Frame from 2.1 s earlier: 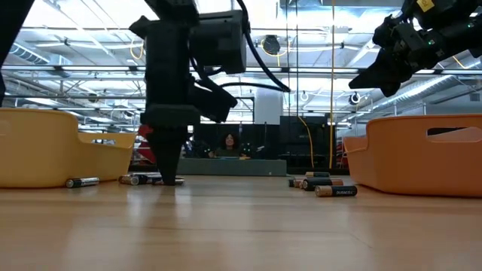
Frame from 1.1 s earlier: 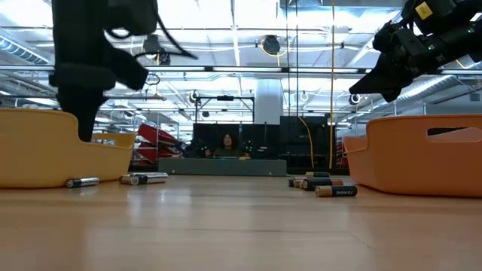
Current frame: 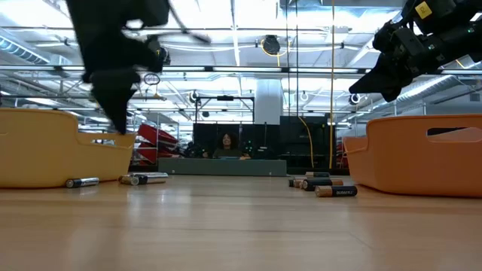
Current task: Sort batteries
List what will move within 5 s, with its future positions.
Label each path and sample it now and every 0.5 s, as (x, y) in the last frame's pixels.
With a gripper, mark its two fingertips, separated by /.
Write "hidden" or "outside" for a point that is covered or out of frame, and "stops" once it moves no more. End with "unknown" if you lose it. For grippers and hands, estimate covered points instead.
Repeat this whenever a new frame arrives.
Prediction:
black and silver battery: (82, 182) (82, 182) (82, 182) (82, 182) (82, 182) (82, 182) (81, 182) (80, 182) (94, 169) (83, 137) (45, 119)
robot's left gripper: (122, 129)/(125, 133) (156, 138)/(153, 143) (118, 173)/(108, 175) (63, 169)/(50, 171) (58, 169)/(46, 175) (91, 175)/(97, 180) (85, 172)/(91, 178) (77, 188)/(81, 194) (89, 189)/(89, 190) (75, 119)/(75, 119) (58, 117)/(52, 123)

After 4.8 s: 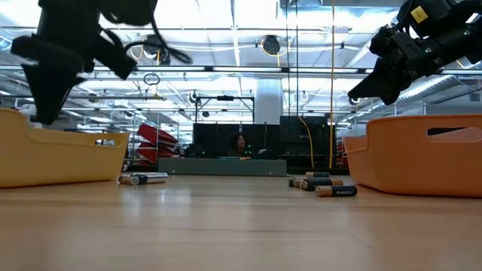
robot's left gripper: (48, 122)/(46, 124) (113, 113)/(107, 119) (158, 148)/(152, 151) (167, 156)/(174, 157) (227, 135)/(232, 140) (301, 101)/(312, 103) (301, 100)/(312, 101) (304, 98)/(315, 98) (304, 98)/(316, 98) (298, 109)/(309, 109) (297, 116)/(307, 116)
robot's right gripper: (348, 95)/(348, 95) (344, 101)/(344, 101) (343, 105)/(343, 105) (343, 105)/(343, 105) (344, 105)/(344, 105) (323, 120)/(323, 121) (312, 165)/(313, 164) (312, 181)/(314, 180) (317, 182)/(317, 181) (309, 131)/(309, 131) (374, 134)/(374, 134)

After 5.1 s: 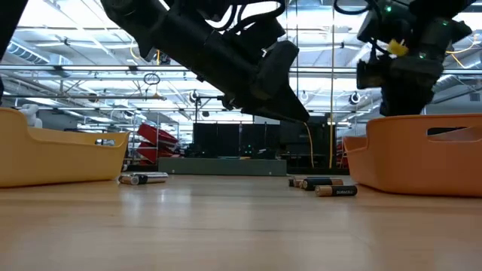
black and copper battery: (336, 191) (336, 191) (336, 191) (336, 191) (336, 191) (336, 191) (339, 191) (338, 186) (358, 117) hidden hidden
robot's left gripper: (296, 117)/(307, 116) (293, 115)/(304, 115) (299, 104)/(310, 104) (277, 122)/(282, 124) (220, 125)/(212, 124) (197, 102)/(183, 102) (205, 102)/(194, 103) (204, 96)/(194, 96) (199, 93)/(187, 92) (200, 98)/(188, 95) (204, 97)/(193, 95)
robot's right gripper: (385, 145)/(385, 145) (395, 173)/(395, 174) (380, 146)/(379, 148) (326, 125)/(326, 126) (316, 157)/(311, 157) (334, 187)/(327, 184) (332, 201)/(324, 197) (318, 196)/(318, 196) (341, 93)/(341, 93) (390, 138)/(390, 138) (394, 163)/(395, 162)

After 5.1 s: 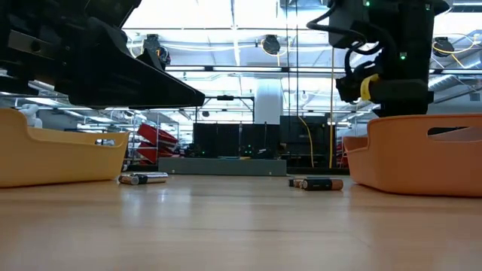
black and copper battery: (322, 184) (322, 184) (322, 184) (322, 184) (338, 164) (358, 138) (377, 112) hidden hidden hidden hidden
robot's left gripper: (204, 97)/(193, 95) (207, 99)/(197, 94) (194, 80)/(178, 70) (193, 73)/(176, 65) (201, 74)/(191, 75) (207, 77)/(200, 80) (195, 73)/(183, 73) (204, 78)/(196, 79) (203, 75)/(193, 75) (199, 87)/(188, 90) (199, 87)/(188, 90)
robot's right gripper: (395, 162)/(395, 161) (323, 107)/(325, 108) (315, 168)/(312, 166) (318, 183)/(310, 179) (321, 203)/(317, 200) (289, 148)/(288, 147) (366, 118)/(365, 118) (381, 122)/(383, 124) (305, 152)/(306, 151) (281, 166)/(282, 166) (277, 173)/(279, 173)

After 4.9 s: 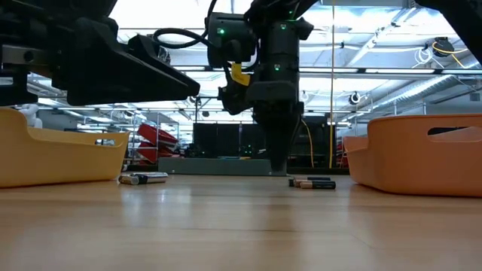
black and copper battery: (300, 183) (300, 183) (305, 182) (308, 181) (309, 180) (309, 180) (309, 180) (315, 167) (339, 115) hidden hidden
robot's left gripper: (199, 87)/(188, 90) (199, 88)/(188, 91) (199, 88)/(188, 91) (199, 87)/(188, 90) (198, 89)/(187, 93) (198, 91)/(187, 95) (198, 90)/(187, 94) (198, 90)/(187, 93) (198, 91)/(188, 93) (191, 112)/(179, 111) (197, 124)/(190, 125)
robot's right gripper: (277, 170)/(279, 170) (286, 182)/(288, 181) (296, 183)/(296, 180) (294, 182)/(294, 179) (295, 162)/(297, 161) (306, 169)/(309, 168) (317, 190)/(318, 188) (317, 179)/(317, 179) (362, 112)/(362, 112) (412, 170)/(412, 170) (385, 138)/(387, 139)

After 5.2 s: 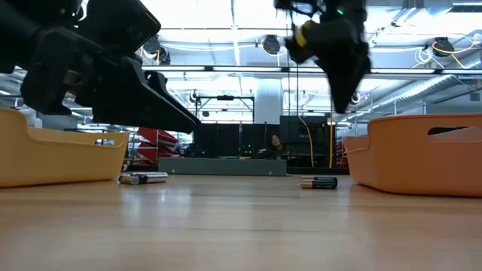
black and copper battery: (319, 181) (319, 181) (319, 181) (319, 181) (319, 181) (326, 154) (338, 98) hidden hidden hidden hidden
robot's left gripper: (200, 124)/(194, 126) (200, 124)/(193, 126) (199, 125)/(192, 127) (199, 125)/(192, 127) (199, 125)/(192, 127) (194, 117)/(187, 121) (171, 105)/(169, 104) (167, 145)/(163, 145) (172, 148)/(172, 149) (178, 152)/(182, 151) (185, 141)/(190, 138)
robot's right gripper: (338, 113)/(342, 114) (320, 163)/(320, 162) (308, 173)/(309, 172) (308, 173)/(308, 172) (317, 188)/(316, 186) (296, 161)/(296, 161) (359, 114)/(359, 114) (401, 147)/(400, 145) (367, 123)/(370, 118) (360, 89)/(365, 84) (343, 85)/(348, 84)

